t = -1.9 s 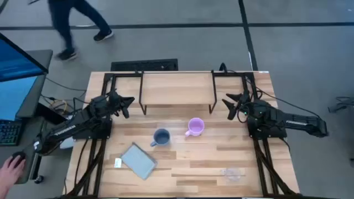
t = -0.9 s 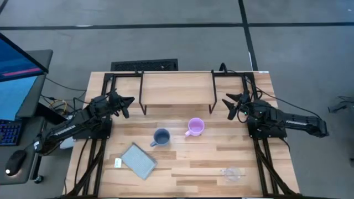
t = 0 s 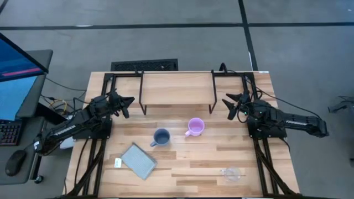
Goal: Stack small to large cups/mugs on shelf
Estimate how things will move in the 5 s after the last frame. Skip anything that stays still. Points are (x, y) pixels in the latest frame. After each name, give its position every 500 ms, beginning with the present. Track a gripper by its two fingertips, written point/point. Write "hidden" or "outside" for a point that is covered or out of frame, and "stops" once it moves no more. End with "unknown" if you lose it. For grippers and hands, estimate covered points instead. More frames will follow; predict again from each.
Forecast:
robot's right gripper: (222, 99)/(226, 94) (222, 99)/(226, 94) (222, 99)/(226, 94) (222, 99)/(226, 94) (222, 97)/(226, 93) (229, 90)/(231, 85) (242, 87)/(242, 80) (243, 88)/(242, 81) (237, 92)/(237, 84) (223, 103)/(223, 94) (223, 128)/(222, 119)

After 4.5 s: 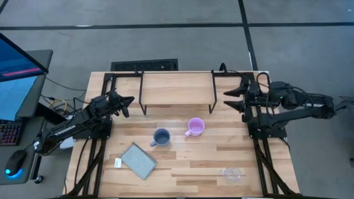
robot's right gripper: (223, 103)/(223, 94) (223, 128)/(222, 119) (232, 153)/(230, 144) (234, 163)/(233, 156) (232, 169)/(232, 161) (231, 173)/(230, 166) (231, 172)/(230, 165) (232, 175)/(231, 168) (231, 174)/(231, 172) (232, 171)/(232, 171) (227, 154)/(227, 154)

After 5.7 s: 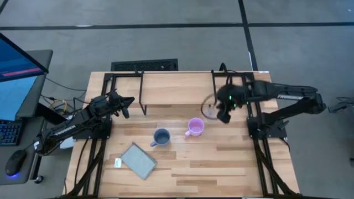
clear glass mug: (211, 113) (211, 87) (205, 84) (200, 85) (202, 86) stops
robot's right gripper: (216, 108)/(216, 108) (216, 80)/(216, 80) (209, 76)/(209, 76) (203, 77)/(203, 77) (205, 78)/(205, 78) (205, 78)/(205, 78) (205, 78)/(205, 78) (205, 79)/(205, 78) (205, 80)/(206, 76) (205, 81)/(206, 74) (200, 69)/(202, 62)

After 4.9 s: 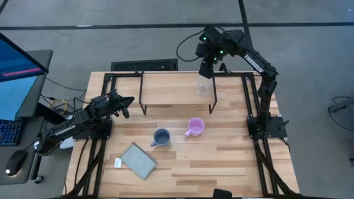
purple mug: (195, 127) (195, 127) (195, 127) (195, 127) (195, 127) (195, 127) (195, 127) (196, 126) (196, 125) (195, 117) (191, 103)
robot's right gripper: (200, 69)/(202, 62) (200, 80)/(200, 72) (192, 103)/(191, 94) (200, 127)/(198, 119) (206, 131)/(203, 124) (202, 134)/(199, 126) (202, 136)/(199, 129) (199, 131)/(199, 131) (202, 130)/(201, 130) (201, 123)/(201, 123) (196, 110)/(196, 110)

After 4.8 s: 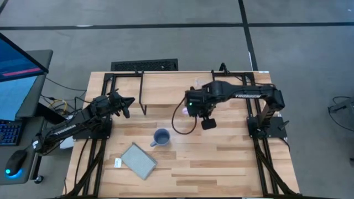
purple mug: (194, 108) (186, 96) (185, 93) (183, 91) (182, 88) stops
robot's right gripper: (199, 115)/(199, 115) (191, 103)/(191, 103) (188, 95)/(187, 95) (185, 99)/(185, 98) (185, 95)/(185, 95) (183, 96)/(183, 96) (183, 95)/(183, 94) (184, 95)/(183, 93) (183, 92)/(182, 89) (182, 90)/(182, 86) (187, 82)/(187, 78)

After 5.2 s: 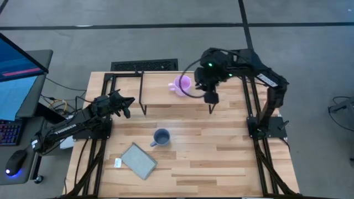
robot's left gripper: (135, 98)/(135, 99) (135, 98)/(135, 99) (135, 98)/(135, 99) (135, 98)/(135, 99) (135, 98)/(135, 99) (136, 99)/(137, 100) (133, 94)/(134, 95) (125, 91)/(125, 92) (134, 98)/(134, 102) (141, 104)/(141, 109) (150, 111)/(151, 117)
robot's right gripper: (196, 89)/(195, 85) (211, 94)/(211, 93) (219, 98)/(219, 97) (215, 109)/(215, 108) (213, 115)/(213, 115) (217, 114)/(217, 114) (217, 115)/(217, 115) (217, 112)/(217, 112) stops

